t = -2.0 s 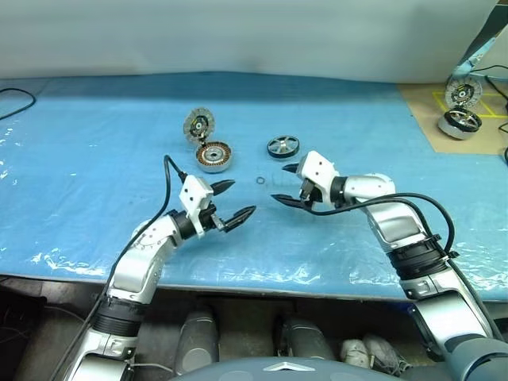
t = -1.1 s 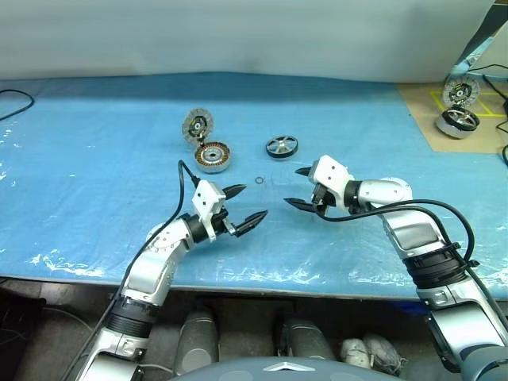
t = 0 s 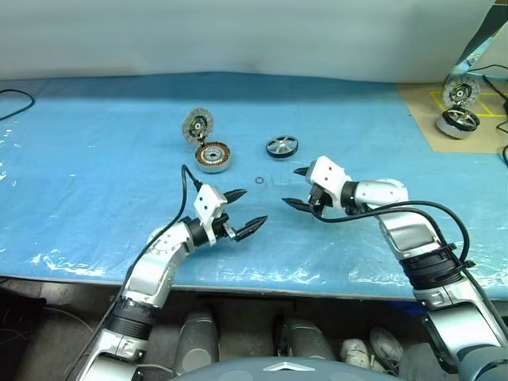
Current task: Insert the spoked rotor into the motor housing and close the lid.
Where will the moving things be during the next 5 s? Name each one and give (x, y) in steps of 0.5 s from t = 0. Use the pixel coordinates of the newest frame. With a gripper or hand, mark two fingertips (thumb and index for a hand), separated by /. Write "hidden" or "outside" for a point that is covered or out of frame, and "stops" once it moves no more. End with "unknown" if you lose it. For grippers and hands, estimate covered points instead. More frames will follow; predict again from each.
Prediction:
motor housing with attached lid: (207, 143) (207, 143) (205, 143) (205, 142) (205, 141) (206, 140) (210, 140) (211, 139) (218, 138) stops
spoked rotor: (283, 147) (282, 147) (281, 147) hidden hidden (282, 144) (285, 144) (288, 145) (292, 145) stops
small ring washer: (260, 180) (259, 180) (259, 180) (258, 179) (258, 178) (259, 178) (262, 177) (263, 177) (269, 177) stops
left gripper: (247, 190)/(268, 216) (248, 188)/(268, 214) (242, 189)/(263, 214) (232, 193)/(252, 217) (218, 200)/(241, 222) (197, 183)/(222, 204) (180, 144)/(204, 167) (213, 140)/(223, 165) (214, 138)/(215, 164) (218, 145)/(218, 171) (222, 149)/(221, 175)
right gripper: (293, 171)/(281, 198) (293, 169)/(281, 197) (281, 158)/(271, 186) (231, 141)/(226, 172) (204, 148)/(199, 175) (233, 129)/(223, 149) (294, 111)/(273, 129) (304, 140)/(282, 161) (312, 149)/(289, 169) stops

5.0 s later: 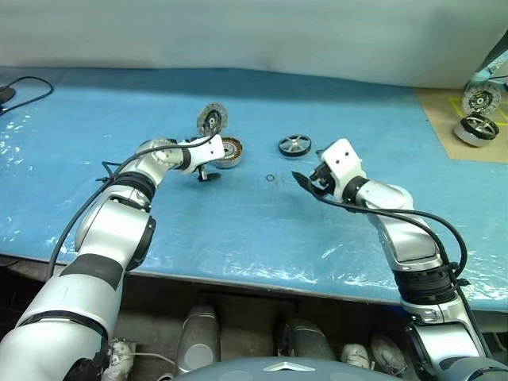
motor housing with attached lid: (221, 138) (221, 138) (219, 141) (218, 142) (218, 148) (233, 167) (254, 192) (254, 198) (249, 200) stops
left gripper: (222, 149)/(221, 175) (234, 148)/(233, 175) (234, 150)/(232, 177) (231, 155)/(229, 174) (225, 159)/(227, 178) (235, 179)/(233, 199) (253, 207)/(247, 227) (253, 212)/(245, 237) (249, 211)/(241, 242) (241, 211)/(238, 244) (235, 207)/(235, 241)
right gripper: (315, 152)/(291, 171) (315, 154)/(291, 174) (318, 160)/(294, 179) (318, 161)/(294, 179) (315, 161)/(290, 179) (311, 160)/(287, 178) (307, 162)/(283, 180) (305, 164)/(282, 182) (304, 165)/(280, 183) (300, 164)/(279, 185) (298, 171)/(280, 193)

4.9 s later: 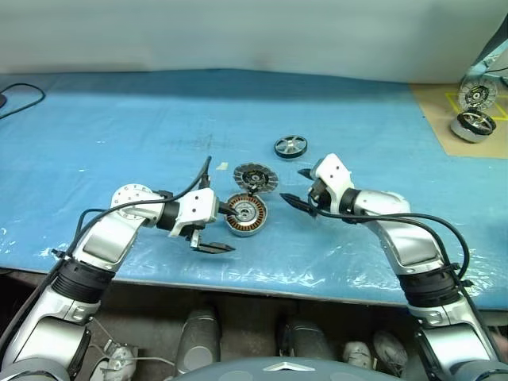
small ring washer: hidden hidden hidden (310, 178) (310, 178) (310, 178) (311, 180) (295, 198) (279, 207) (274, 207) (260, 208)
left gripper: (239, 214)/(236, 249) (222, 182)/(232, 209) (218, 180)/(233, 205) (221, 181)/(236, 207) (228, 181)/(243, 207) (228, 183)/(243, 209) (229, 188)/(242, 215) (226, 205)/(239, 234) (228, 208)/(242, 238) (238, 201)/(253, 230) (207, 199)/(222, 223)
right gripper: (298, 171)/(279, 194) (302, 170)/(283, 190) (302, 170)/(283, 189) (307, 171)/(288, 190) (318, 173)/(298, 186) (314, 175)/(304, 181) (313, 177)/(307, 181) (295, 193)/(290, 200) (279, 201)/(275, 211) (273, 201)/(270, 211) (257, 203)/(256, 212)
human hand: outside (284, 159)/(273, 156) (297, 171)/(287, 169) (418, 187)/(409, 182) outside outside outside outside outside outside outside

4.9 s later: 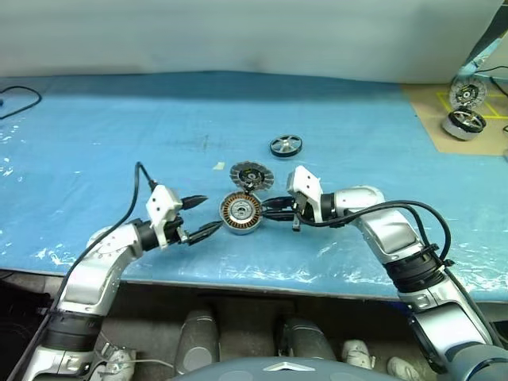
small ring washer: (264, 208) (244, 207) (242, 209) stops
left gripper: (208, 198)/(223, 222) (202, 202)/(219, 227) (200, 208)/(216, 233) (204, 212)/(220, 237) (207, 211)/(224, 237) (210, 209)/(226, 235) (211, 206)/(228, 233) (207, 209)/(224, 235) stops
right gripper: (261, 203)/(260, 213) (241, 202)/(240, 210) (239, 205)/(238, 212) (240, 205)/(239, 211) (240, 205)/(240, 211) (240, 201)/(240, 206) (240, 198)/(240, 202) (238, 202)/(237, 206) (237, 205)/(237, 209) stops

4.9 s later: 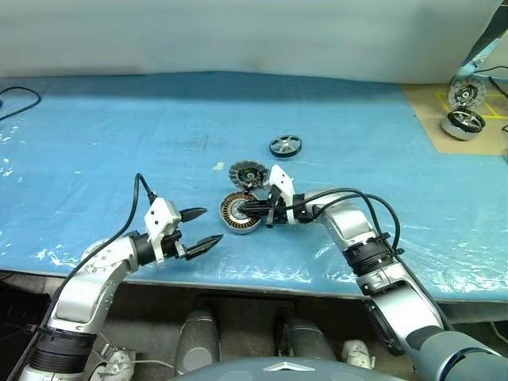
motor housing with attached lid: (245, 198) (244, 199) (243, 199) (242, 202) (240, 210) (240, 211) (240, 211) (239, 209) (238, 207) (240, 207) (247, 206)
spoked rotor: (286, 146) (284, 146) (283, 147) (282, 147) (281, 146) (281, 146) (281, 145) (279, 144) (279, 145) stops
small ring washer: (240, 210) (239, 210) (238, 210) (238, 213) (237, 220) (237, 223) (237, 222) (236, 220) (236, 219) (238, 219) (248, 219)
left gripper: (208, 210)/(224, 235) (208, 211)/(224, 236) (208, 212)/(224, 237) (208, 213)/(223, 238) (207, 214)/(221, 241) (209, 215)/(224, 241) (208, 215)/(223, 241) (207, 217)/(221, 243) (211, 219)/(225, 246) (215, 218)/(229, 244) (232, 215)/(247, 244)
right gripper: (238, 206)/(237, 210) (236, 207)/(236, 211) (235, 208)/(235, 212) (236, 206)/(236, 210) (240, 202)/(239, 206) (261, 200)/(260, 203) (290, 175)/(288, 179) (288, 138)/(283, 144) (279, 138)/(272, 149) (273, 147)/(267, 154) (272, 150)/(268, 156)

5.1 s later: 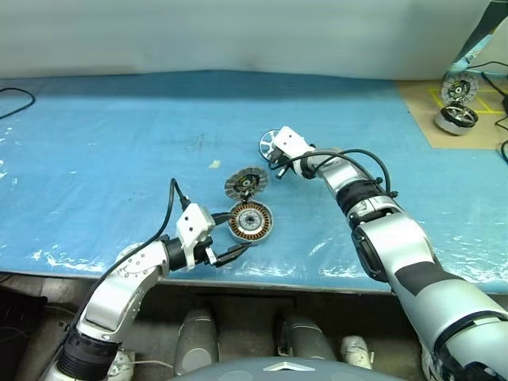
spoked rotor: (275, 145) (269, 157) (264, 169) (262, 168) (263, 168) (264, 168) (268, 157) (261, 141) (255, 125) (252, 131) (251, 135)
left gripper: (236, 214)/(251, 244) (226, 216)/(241, 243) (216, 218)/(231, 243) (220, 218)/(234, 243) (221, 219)/(235, 244) (221, 216)/(235, 243) (223, 207)/(239, 233) (226, 184)/(243, 208) (228, 160)/(247, 183) (239, 140)/(262, 164) (239, 133)/(263, 159)
right gripper: (272, 151)/(268, 156) (285, 162)/(283, 167) (298, 174)/(297, 177) (273, 149)/(268, 158) (268, 158)/(262, 168) (267, 162)/(263, 169) (270, 155)/(267, 160) (266, 139)/(263, 145) (262, 124)/(259, 131) (259, 128)/(256, 136) (257, 131)/(254, 139)

